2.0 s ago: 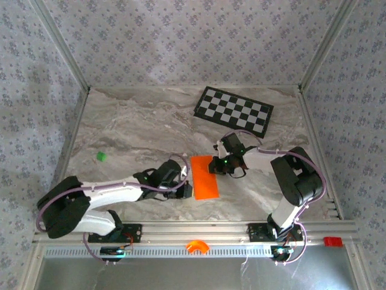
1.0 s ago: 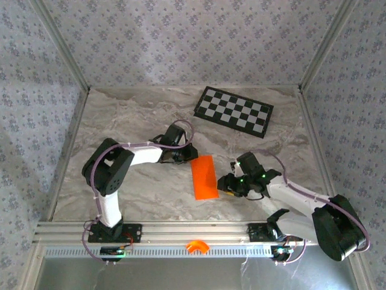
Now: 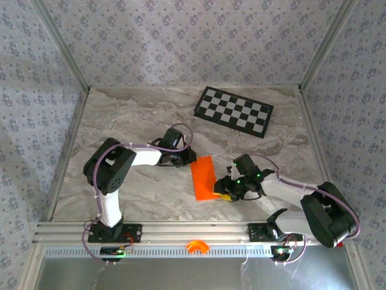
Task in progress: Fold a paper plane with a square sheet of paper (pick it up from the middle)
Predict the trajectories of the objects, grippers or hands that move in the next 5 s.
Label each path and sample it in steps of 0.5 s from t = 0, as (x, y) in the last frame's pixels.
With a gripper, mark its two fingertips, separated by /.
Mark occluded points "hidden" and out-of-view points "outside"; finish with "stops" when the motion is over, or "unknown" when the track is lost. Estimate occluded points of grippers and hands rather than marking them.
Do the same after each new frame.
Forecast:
robot's left gripper: (195, 160)/(196, 160) (195, 160)/(196, 160) (195, 160)/(197, 160) (195, 160)/(197, 160) (195, 160)/(197, 160) (195, 160)/(199, 159) (193, 150)/(201, 148) (190, 163)/(198, 163) (189, 166)/(198, 166) (201, 178)/(211, 186) (206, 182)/(213, 194)
robot's right gripper: (214, 192)/(220, 196) (211, 185)/(217, 189) (212, 182)/(215, 184) (212, 181)/(214, 183) (211, 179)/(213, 180) (212, 181)/(212, 181) (210, 180)/(211, 181) (208, 174)/(210, 176) stops

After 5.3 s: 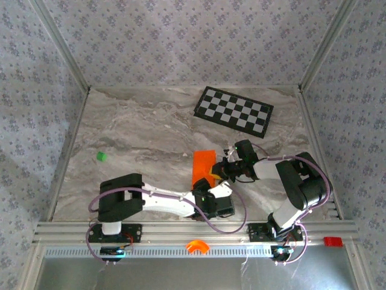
orange folded paper: (204, 173) (203, 172) (204, 171) (205, 171) (209, 173) (210, 173) (210, 173) (212, 173) stops
robot's left gripper: (204, 181)/(211, 192) (206, 184)/(209, 188) (207, 185)/(207, 185) (209, 182)/(209, 182) (217, 184)/(217, 184) (219, 181)/(219, 181) (218, 181)/(218, 181) (214, 179)/(214, 179) (208, 179)/(208, 179) stops
robot's right gripper: (210, 173)/(210, 174) (210, 173)/(210, 174) (211, 172)/(213, 174) (235, 164)/(239, 168) (236, 168)/(239, 171) (227, 177)/(227, 177) (222, 181)/(223, 181) stops

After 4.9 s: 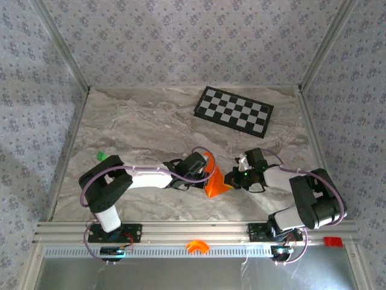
robot's right gripper: (224, 183)/(224, 183) (224, 183)/(224, 183) (224, 183)/(224, 183) (225, 182)/(225, 182) (225, 182)/(225, 182) (225, 182)/(225, 182) (225, 182)/(225, 182) (225, 182)/(225, 182) (224, 174)/(224, 174) (214, 174)/(214, 174) (213, 177)/(214, 177)

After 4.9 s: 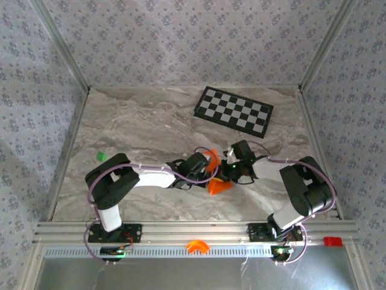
robot's left gripper: (208, 178)/(208, 178) (208, 178)/(208, 178) (208, 178)/(208, 178) (209, 178)/(209, 178) (209, 178)/(209, 178) (209, 178)/(209, 178) (209, 178)/(209, 178) (209, 178)/(209, 178) (203, 177)/(208, 178) (207, 176)/(208, 176) (217, 181)/(218, 181)
robot's right gripper: (212, 177)/(212, 177) (216, 179)/(216, 179) (217, 172)/(217, 172) (221, 172)/(221, 172) (223, 169)/(223, 169) (227, 167)/(227, 167) (222, 165)/(222, 165) (219, 175)/(219, 175) stops

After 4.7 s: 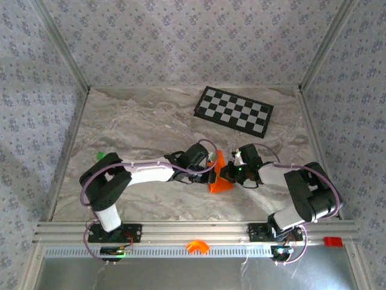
robot's left gripper: (215, 179)/(215, 179) (219, 183)/(219, 183) (219, 186)/(219, 186) (218, 189)/(218, 189) (216, 193)/(217, 193) (213, 197)/(214, 197) (216, 182)/(216, 182) (217, 186)/(217, 186) (212, 191)/(212, 192) stops
robot's right gripper: (220, 176)/(220, 176) (220, 176)/(220, 176) (220, 176)/(220, 176) (220, 176)/(220, 176) (220, 177)/(221, 177) (221, 177)/(221, 177) (221, 177)/(221, 177) (221, 176)/(221, 177) (221, 177)/(221, 177) (221, 179)/(222, 179) (227, 170)/(227, 170)

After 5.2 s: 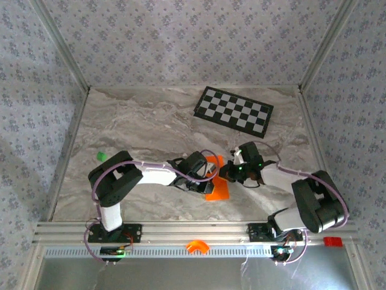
robot's left gripper: (212, 191)/(212, 191) (211, 190)/(211, 190) (218, 188)/(218, 188) (210, 198)/(211, 198) (211, 193)/(211, 193) (212, 192)/(212, 192) (212, 192)/(213, 192) (213, 192)/(213, 192) (211, 175)/(212, 175) (209, 180)/(209, 180) (210, 181)/(210, 181)
robot's right gripper: (219, 175)/(219, 175) (221, 178)/(221, 178) (221, 178)/(221, 178) (221, 178)/(221, 178) (221, 178)/(221, 178) (220, 175)/(220, 175) (220, 180)/(221, 180) (229, 169)/(229, 169) (225, 185)/(229, 187) (223, 192)/(229, 195) (218, 183)/(225, 187)

